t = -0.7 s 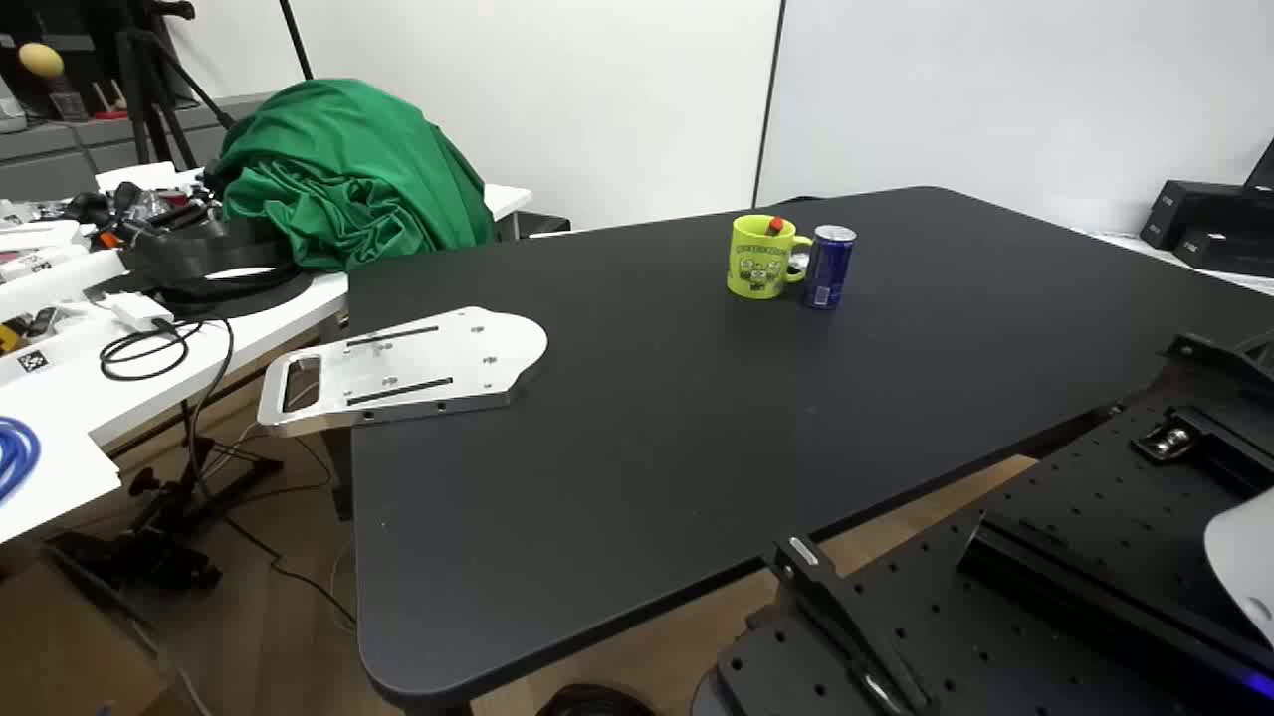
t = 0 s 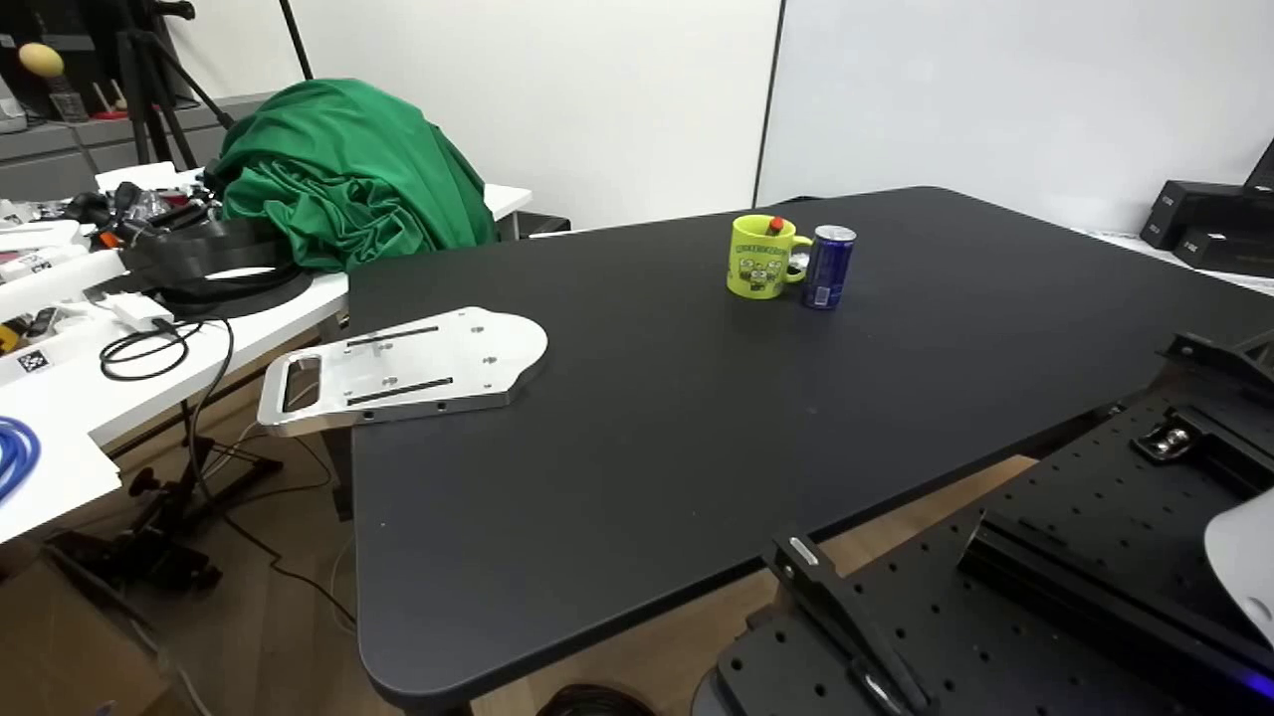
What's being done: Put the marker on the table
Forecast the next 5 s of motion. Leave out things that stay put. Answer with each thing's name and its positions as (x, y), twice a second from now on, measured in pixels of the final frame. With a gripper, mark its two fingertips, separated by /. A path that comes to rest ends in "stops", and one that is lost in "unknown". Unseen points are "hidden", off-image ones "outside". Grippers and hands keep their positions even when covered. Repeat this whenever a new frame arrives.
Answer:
black robot gripper: outside outside (752, 97)/(820, 85) (751, 135)/(816, 121) (749, 185)/(811, 172) (735, 209)/(795, 199) (725, 222)/(786, 212) (721, 233)/(782, 223) (730, 233)/(775, 225) (738, 233)/(769, 227) (741, 234)/(769, 229)

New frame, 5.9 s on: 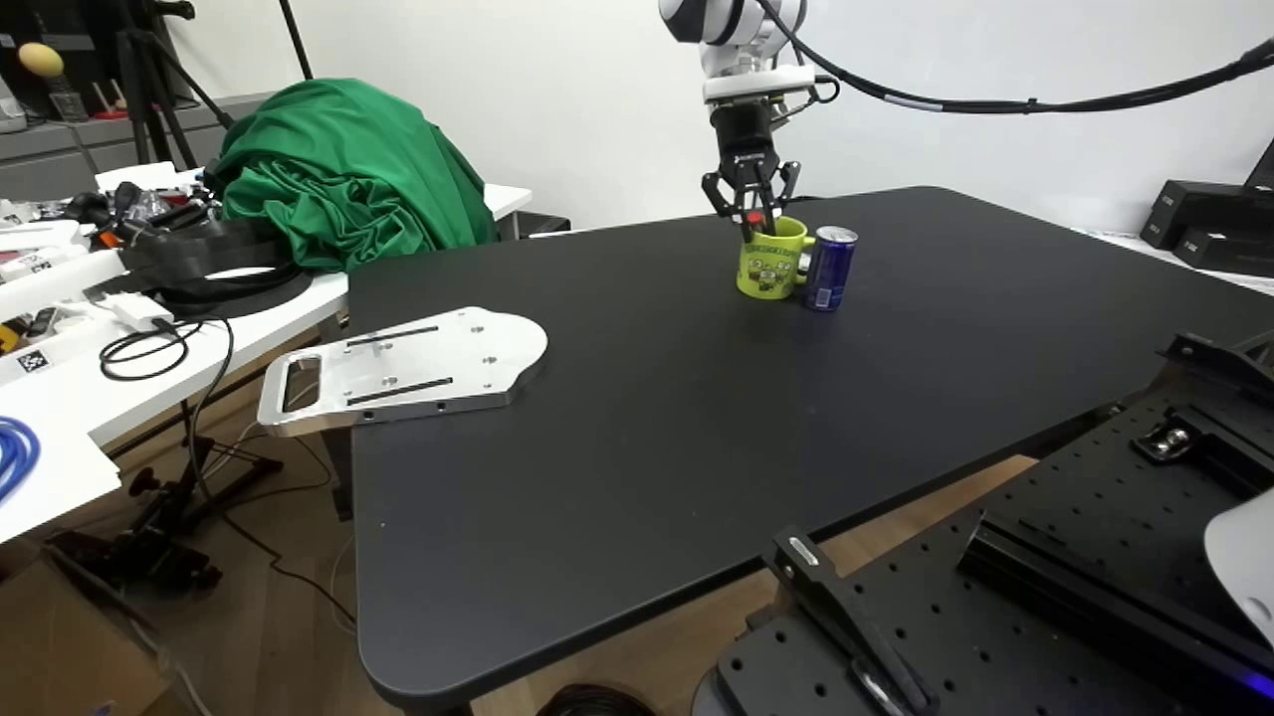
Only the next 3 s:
black marker with red cap: (757, 253) (751, 234) (729, 163) (666, 158) (602, 153) (584, 205) (591, 271)
black robot gripper: (746, 237)/(770, 233) (745, 220)/(761, 218) (723, 151)/(741, 151) (662, 154)/(679, 154) (601, 156)/(618, 156) (584, 214)/(599, 215) (591, 284)/(607, 286)

